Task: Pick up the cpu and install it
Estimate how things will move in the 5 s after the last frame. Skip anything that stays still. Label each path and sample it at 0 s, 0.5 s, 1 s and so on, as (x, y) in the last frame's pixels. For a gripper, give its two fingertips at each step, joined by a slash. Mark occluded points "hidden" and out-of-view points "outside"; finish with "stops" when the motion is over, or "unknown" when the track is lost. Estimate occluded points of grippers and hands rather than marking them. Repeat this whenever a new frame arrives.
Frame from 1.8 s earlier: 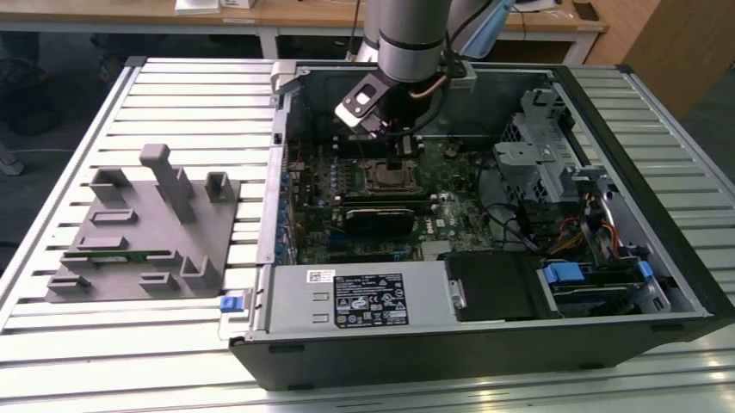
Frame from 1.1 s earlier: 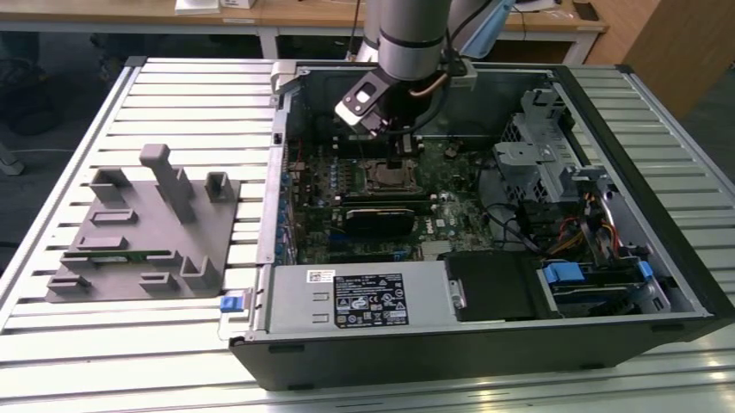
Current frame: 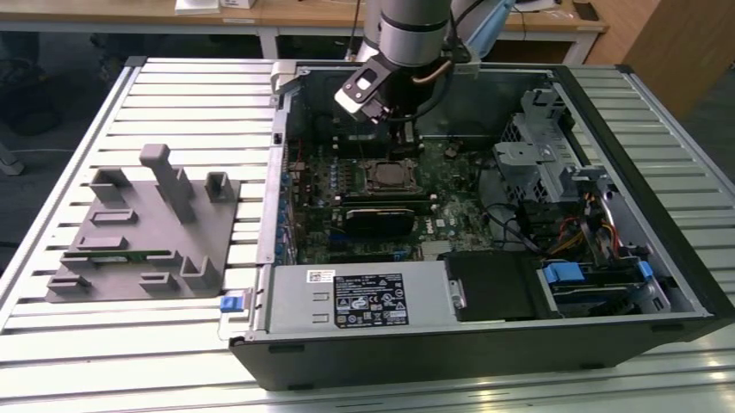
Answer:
gripper: (396, 164)/(395, 163) (396, 159)/(396, 159) (397, 156)/(397, 155) (397, 151)/(397, 151) (398, 146)/(398, 146) stops

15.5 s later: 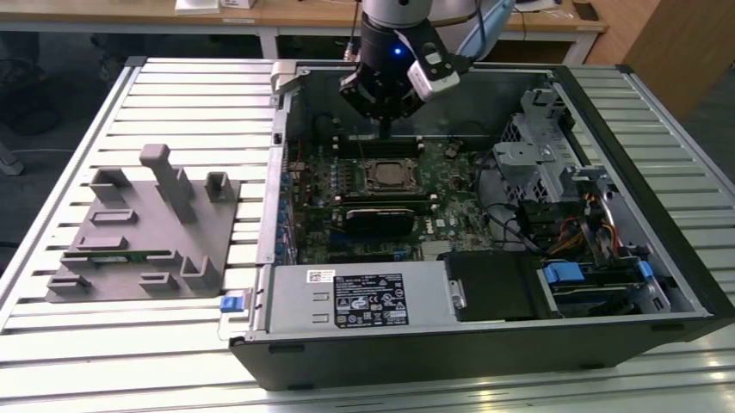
gripper: (382, 143)/(382, 143) (376, 143)/(376, 143) (371, 144)/(371, 144) (366, 145)/(365, 145) (361, 145)/(360, 145) (360, 145)/(359, 145) (359, 145)/(359, 145) (354, 146)/(354, 147) stops

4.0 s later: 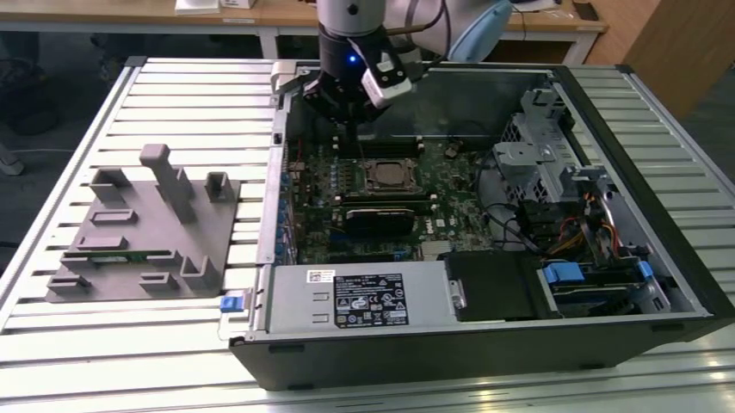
thin metal CPU socket lever: (361, 149) (361, 149) (361, 149) (361, 149) (361, 149) (361, 148) (362, 148) (363, 147) (368, 148) (374, 149) (379, 149)

